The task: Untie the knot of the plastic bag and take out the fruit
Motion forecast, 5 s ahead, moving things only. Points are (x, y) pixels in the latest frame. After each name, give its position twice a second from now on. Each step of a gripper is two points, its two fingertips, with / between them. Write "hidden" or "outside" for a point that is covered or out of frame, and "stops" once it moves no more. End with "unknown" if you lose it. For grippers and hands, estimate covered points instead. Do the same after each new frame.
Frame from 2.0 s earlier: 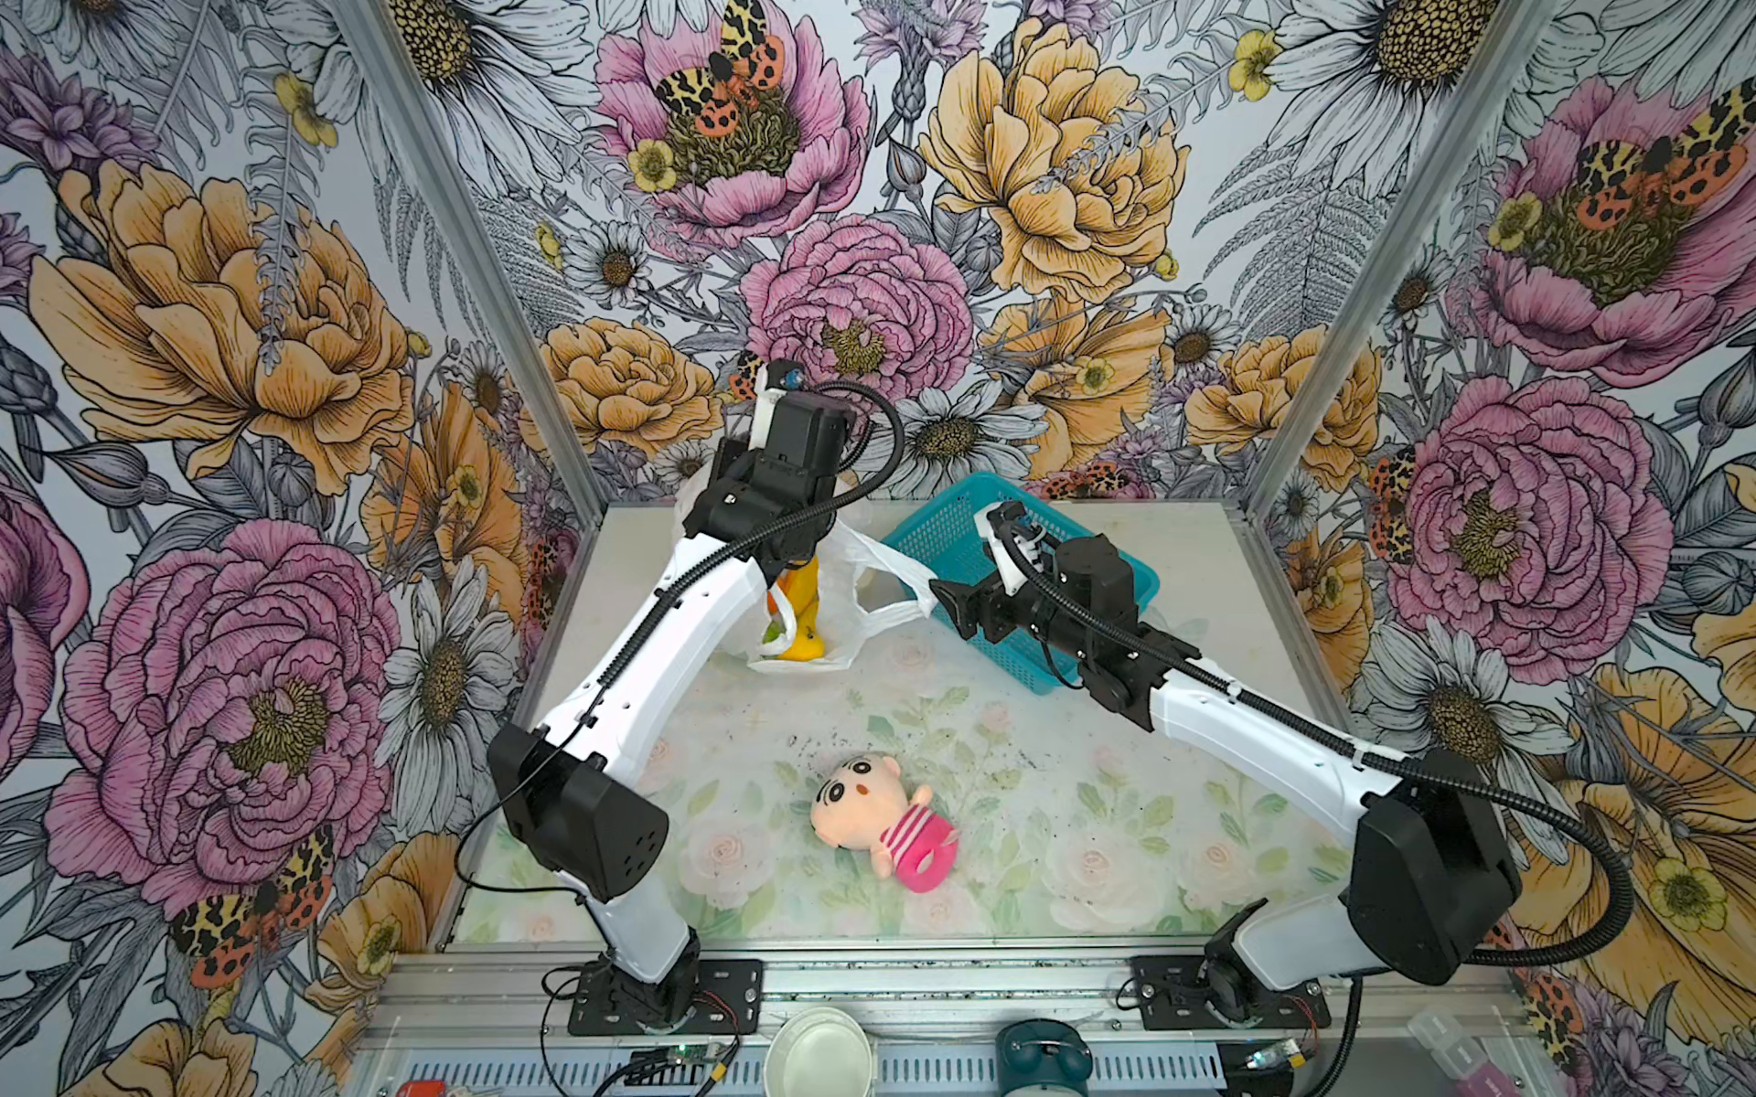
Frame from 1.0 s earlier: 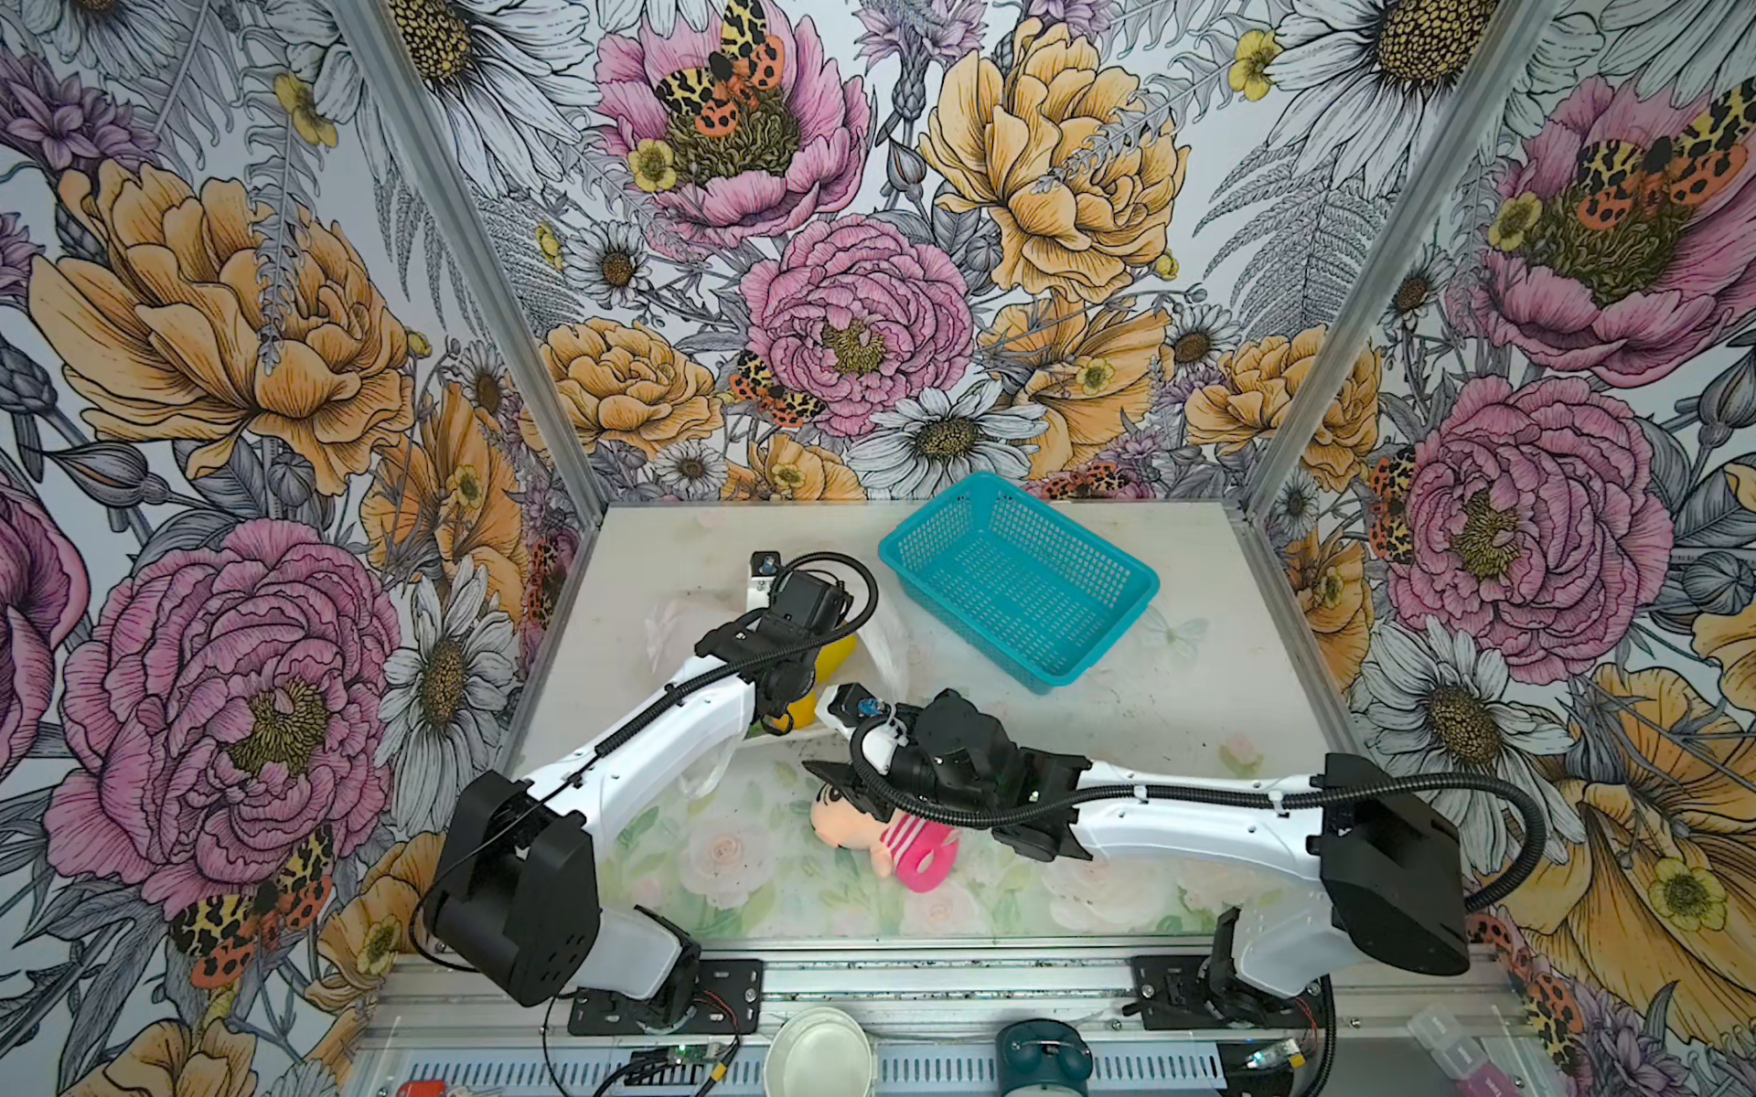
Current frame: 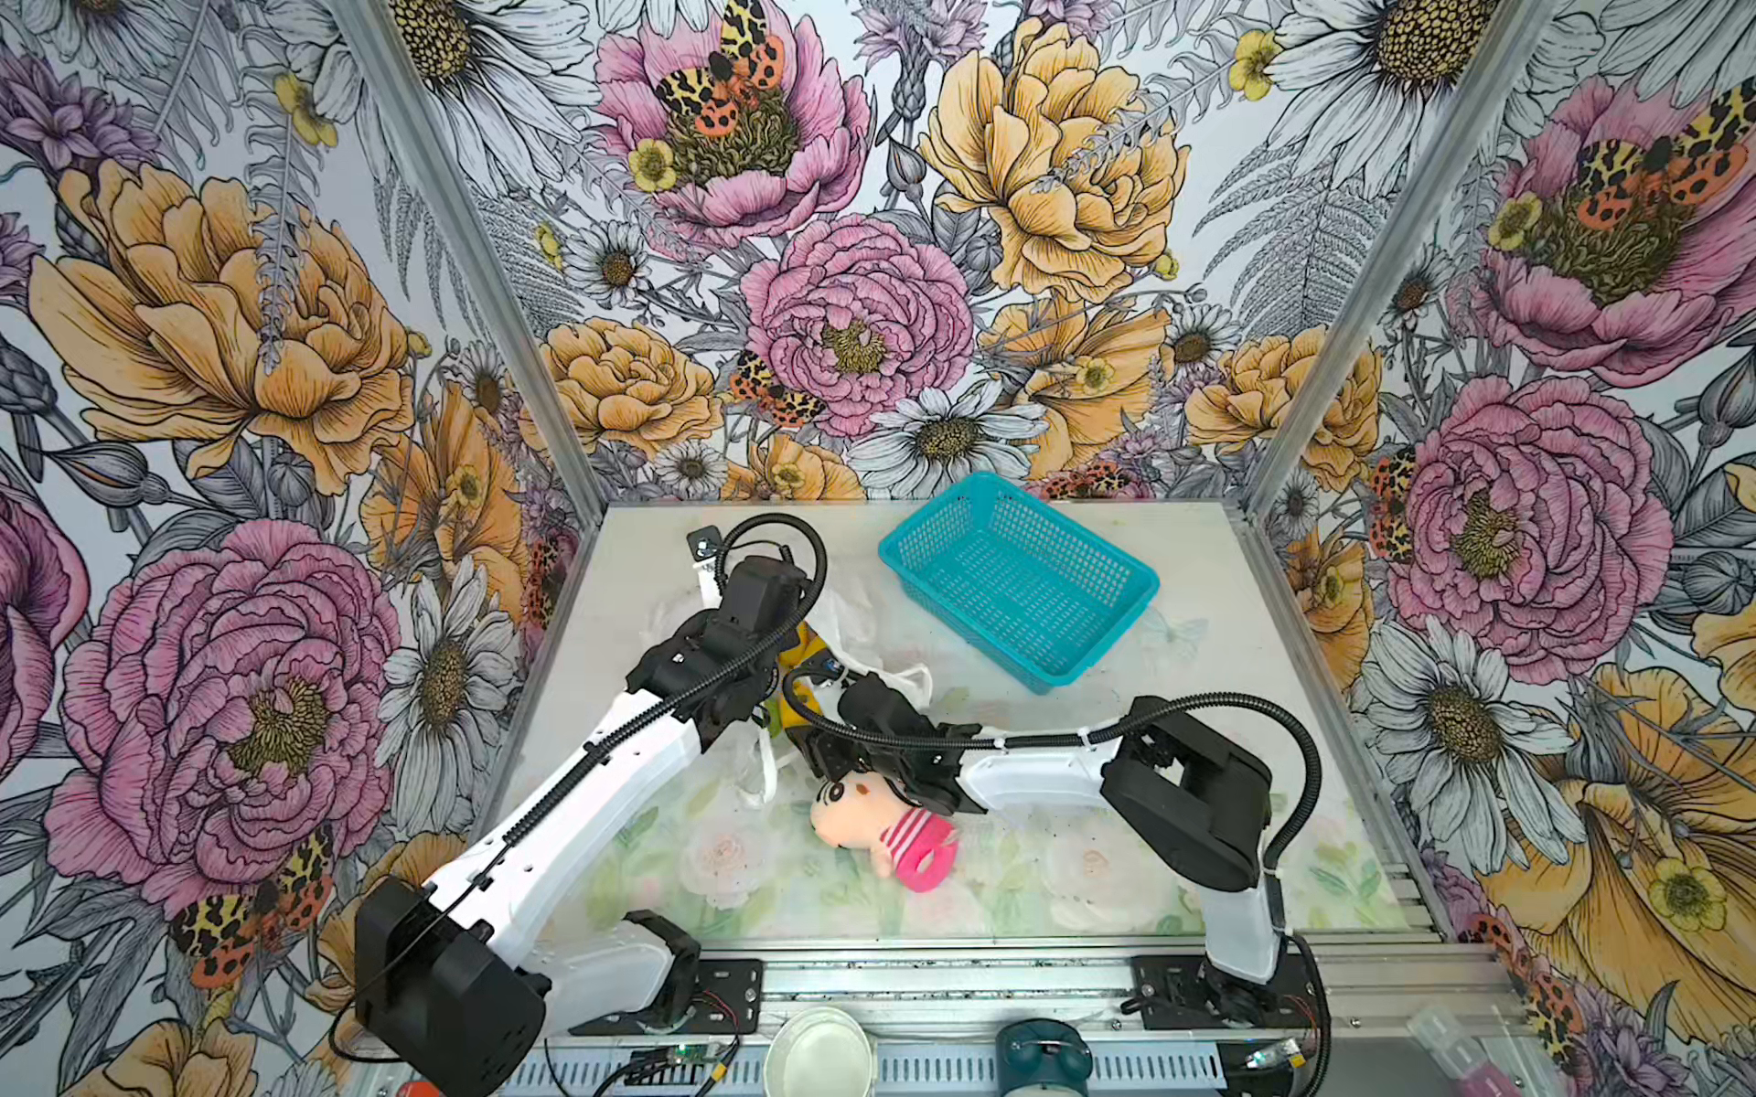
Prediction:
teal plastic basket: (1018, 576) (1018, 576) (1018, 576) (1018, 576) (1018, 576) (1018, 576) (1022, 572) (1040, 613) (1043, 639) stops
yellow-red peach: (790, 710) (790, 710) (804, 696) (832, 687) (883, 684) (987, 614) hidden hidden hidden hidden (1081, 716)
robot's right gripper: (790, 730)/(825, 702) (790, 726)/(825, 703) (809, 732)/(840, 708) (819, 736)/(847, 708) (850, 722)/(876, 685) (965, 621)/(1000, 599) (1032, 581)/(1068, 584) (1032, 671)/(1067, 674) (1010, 697)/(1046, 697) (1012, 698)/(1049, 698) (1052, 631)/(1100, 635)

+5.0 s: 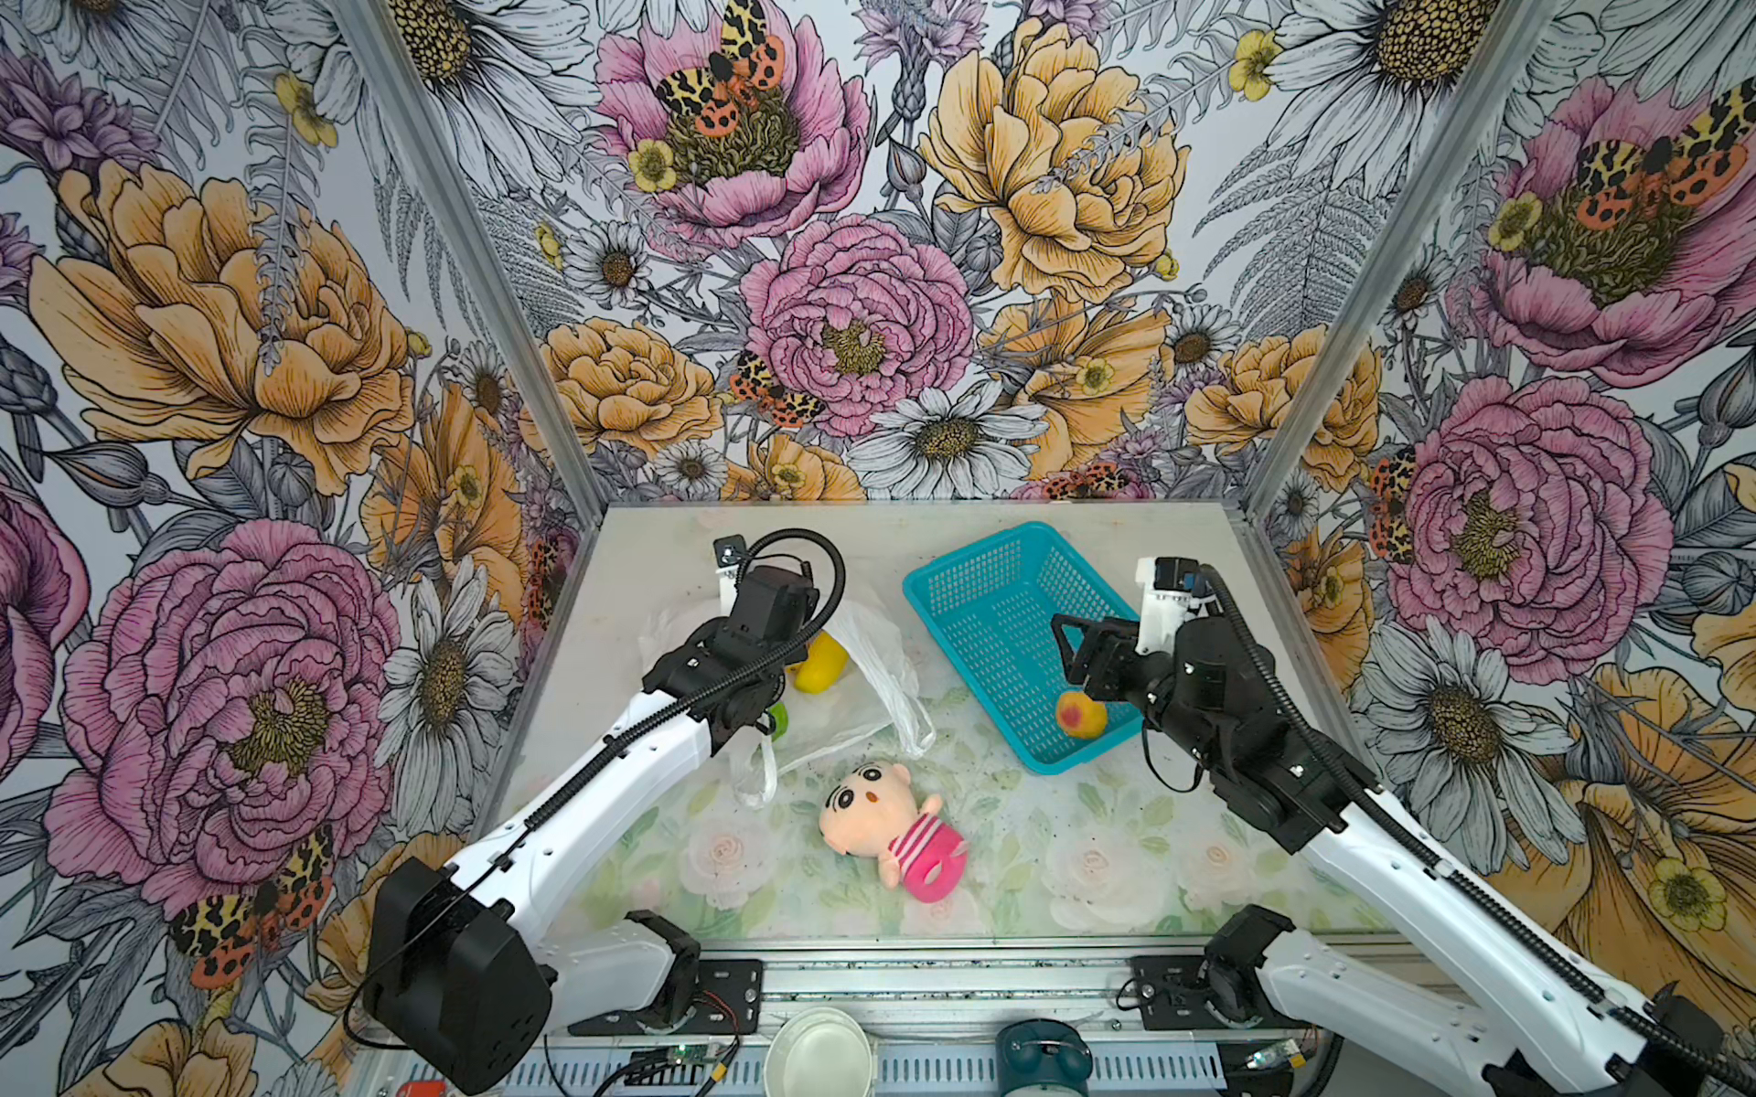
round green fruit: (765, 719) (765, 719) (765, 719) (765, 719) (765, 719) hidden (793, 721) (815, 732) (881, 702) (1048, 617) (1080, 643)
robot's right gripper: (1052, 620)/(1098, 624) (844, 741)/(878, 703) (822, 736)/(844, 718) (801, 736)/(818, 724) (757, 731)/(797, 706) (740, 726)/(779, 705) (777, 738)/(807, 720) (803, 748)/(833, 724) (861, 716)/(895, 688) (1023, 617)/(1064, 618) (1064, 640)/(1099, 652)

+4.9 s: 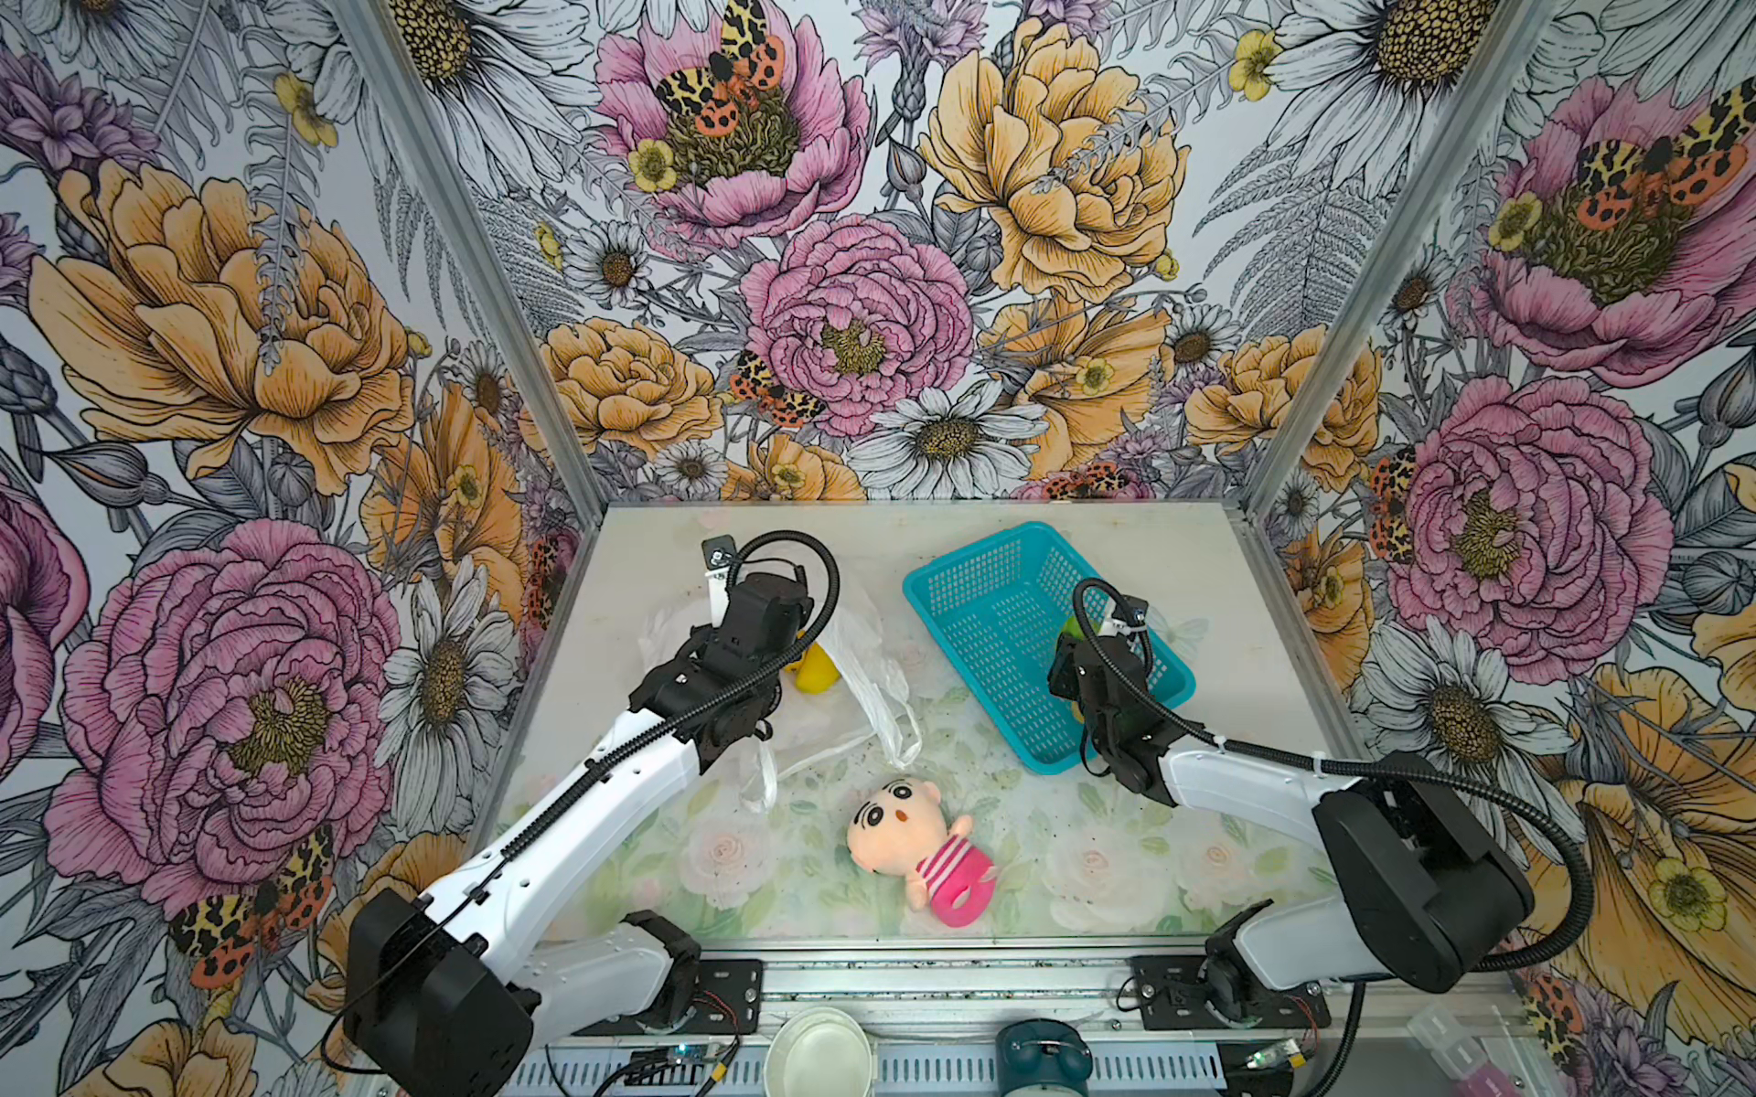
robot's right gripper: (1062, 639)/(1097, 650) (1074, 648)/(1107, 662) (1067, 637)/(1116, 656) (1034, 594)/(1099, 607) (1028, 588)/(1089, 596) (938, 688)/(979, 659) (813, 793)/(830, 769) (823, 741)/(847, 723) (797, 711)/(825, 703) (796, 676)/(854, 674) (813, 658)/(853, 661)

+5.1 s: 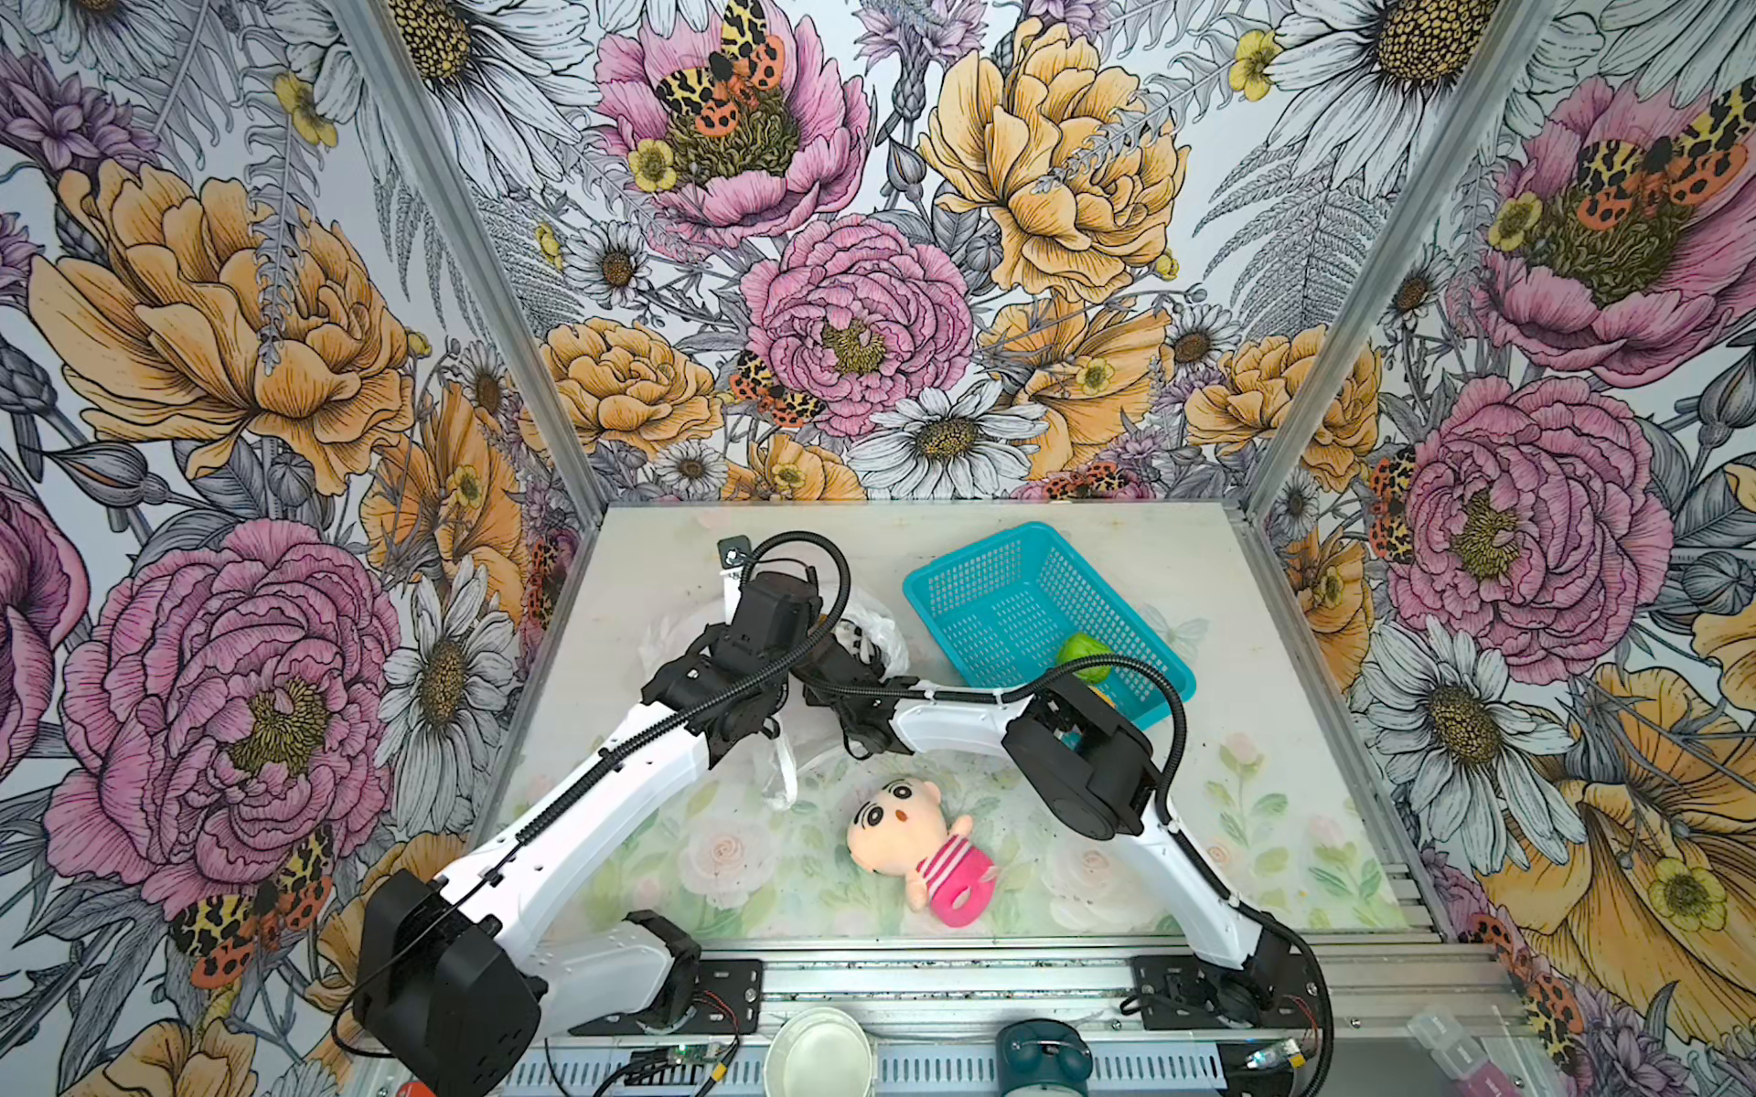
long yellow mango: hidden (837, 650) (829, 661) (833, 692) (913, 662) (1012, 605) (1067, 586) (1040, 617) (1038, 625) stops
robot's right gripper: (816, 657)/(852, 660) (833, 674)/(857, 674) (822, 680)/(844, 679) (834, 720)/(855, 713) (893, 696)/(915, 689) (1032, 620)/(1055, 621) (1063, 608)/(1084, 612) (1035, 625)/(1053, 628) (1022, 631)/(1062, 639) (1031, 609)/(1081, 619) (983, 632)/(1023, 622)

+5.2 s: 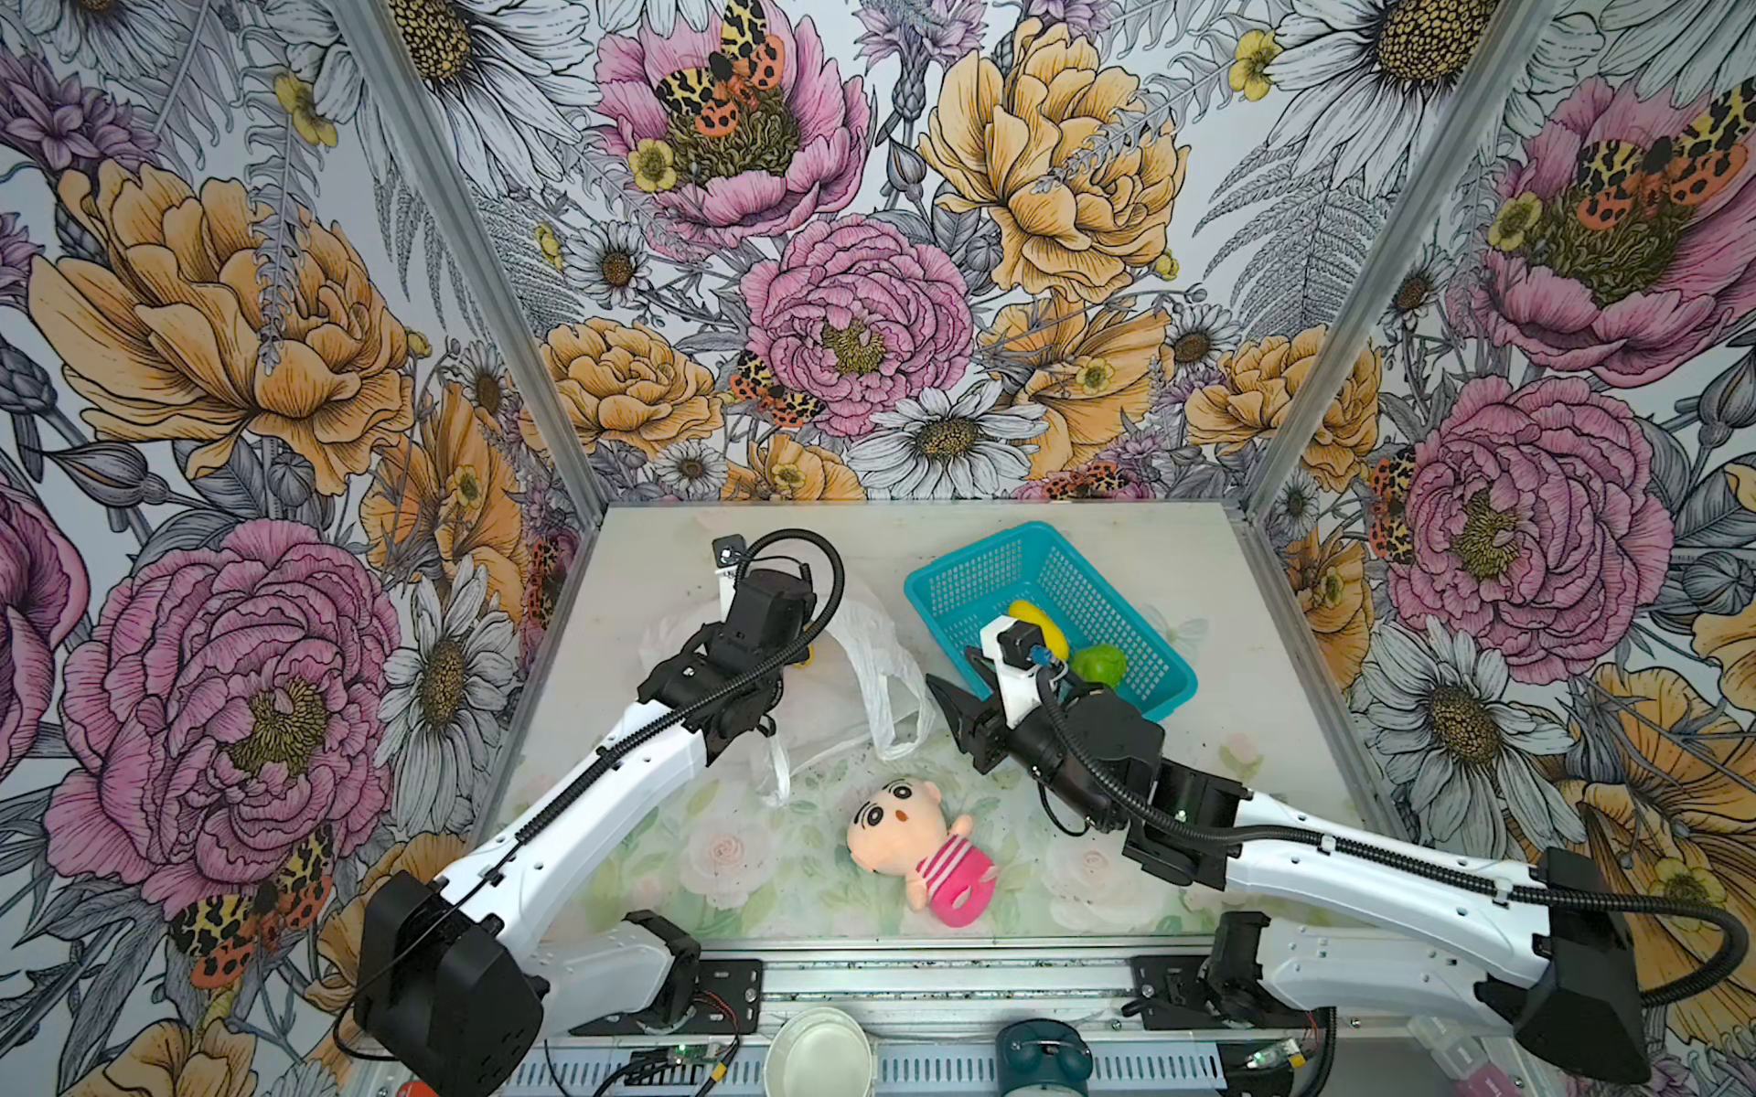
white plastic bag: (820, 683) (820, 683) (814, 681) (808, 679) (795, 685) (772, 704) (755, 719) (756, 724) (759, 739) stops
orange fruit: hidden hidden hidden hidden (760, 658) hidden hidden (751, 686) (737, 687) (718, 687) hidden
small yellow fruit: (798, 650) (798, 650) (792, 649) (786, 648) (782, 647) hidden hidden hidden (771, 691) (774, 691) hidden
robot's left gripper: (758, 611)/(760, 611) (758, 611)/(760, 611) (757, 611)/(759, 610) (738, 607)/(741, 606) (698, 599)/(700, 598) (719, 601)/(721, 601) (689, 636)/(691, 635) (695, 652)/(698, 651) (697, 682)/(699, 681) stops
robot's right gripper: (928, 679)/(963, 654) (840, 757)/(861, 730) (813, 746)/(831, 727) (788, 710)/(810, 697) (735, 745)/(785, 712) (706, 719)/(760, 691) (703, 728)/(758, 695) (685, 726)/(730, 695) (713, 735)/(742, 712) (721, 734)/(749, 710) (675, 732)/(717, 696)

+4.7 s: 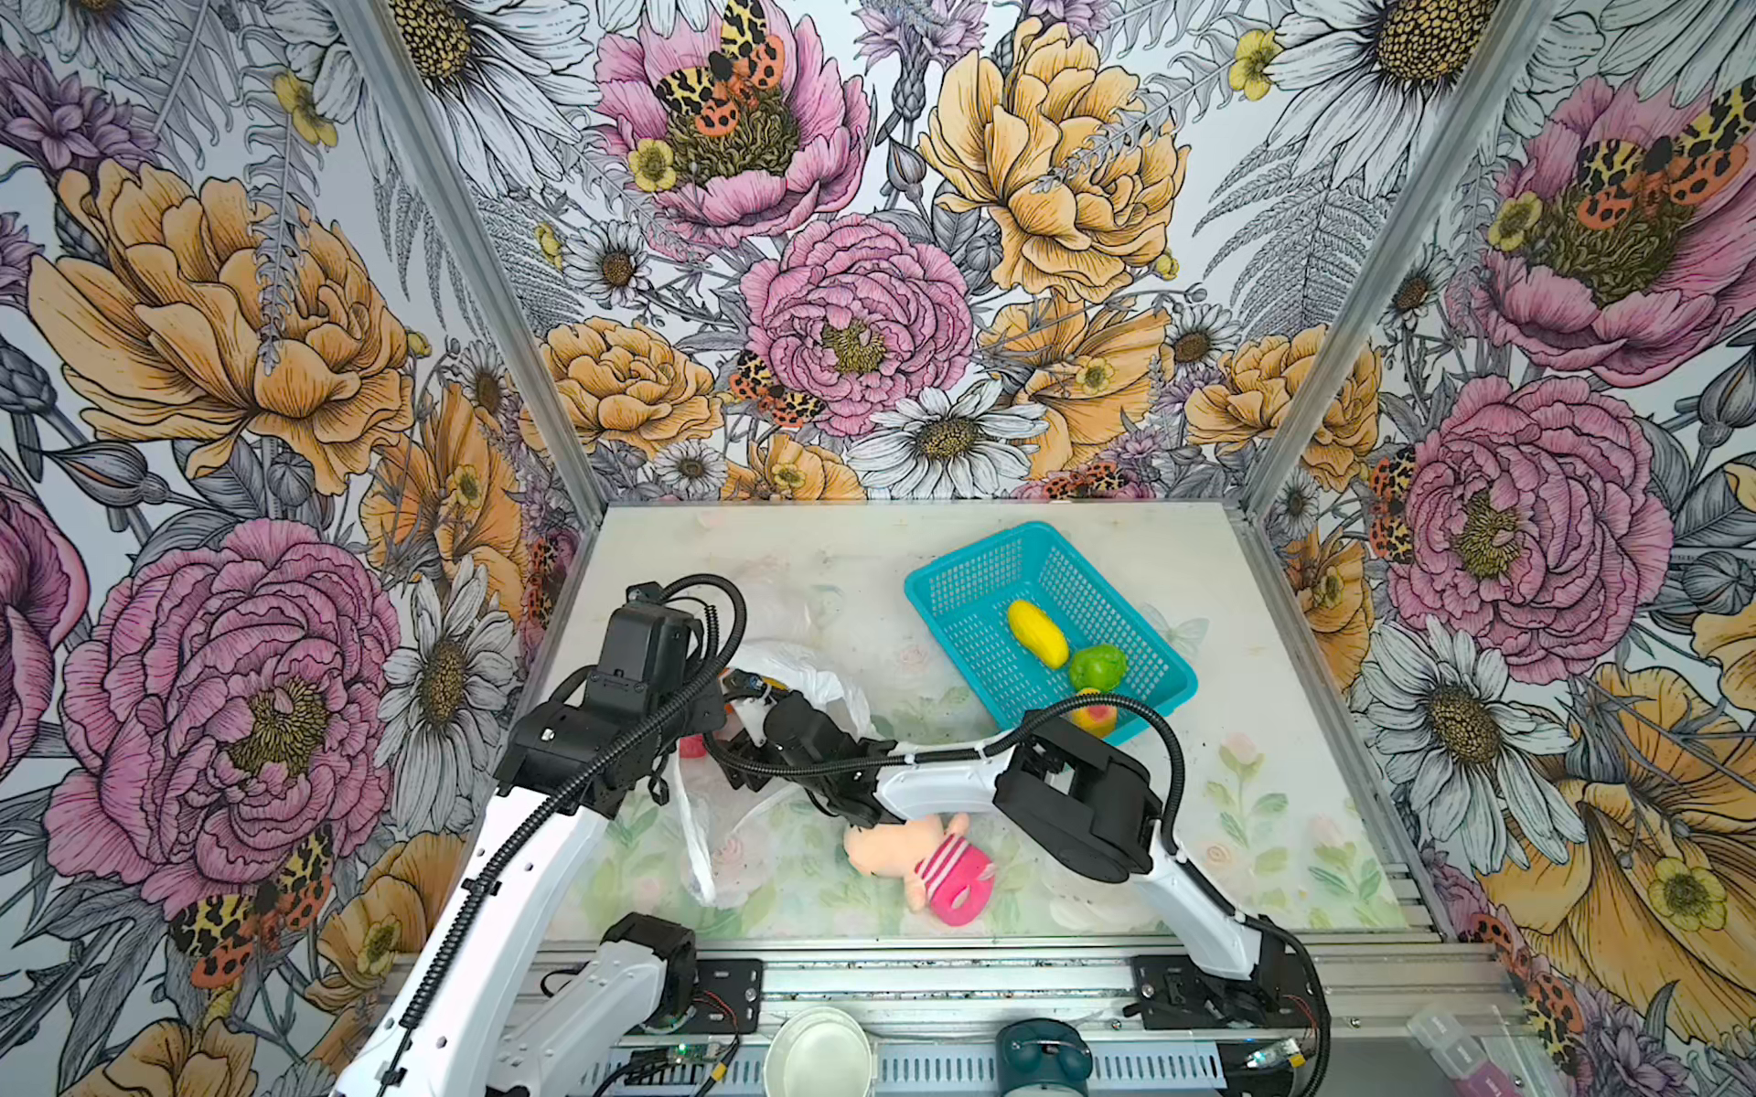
red apple: (691, 740) hidden hidden (749, 740) (775, 738) (834, 713) (988, 601) (1018, 595) hidden hidden (982, 639)
robot's right gripper: (705, 739)/(747, 703) (663, 731)/(707, 695) (691, 741)/(723, 714) (722, 753)/(754, 721) (740, 761)/(771, 724) (805, 725)/(837, 687) (958, 600)/(998, 588) (996, 592)/(1034, 594) (985, 603)/(1023, 604) (972, 611)/(1028, 611) (939, 627)/(977, 614)

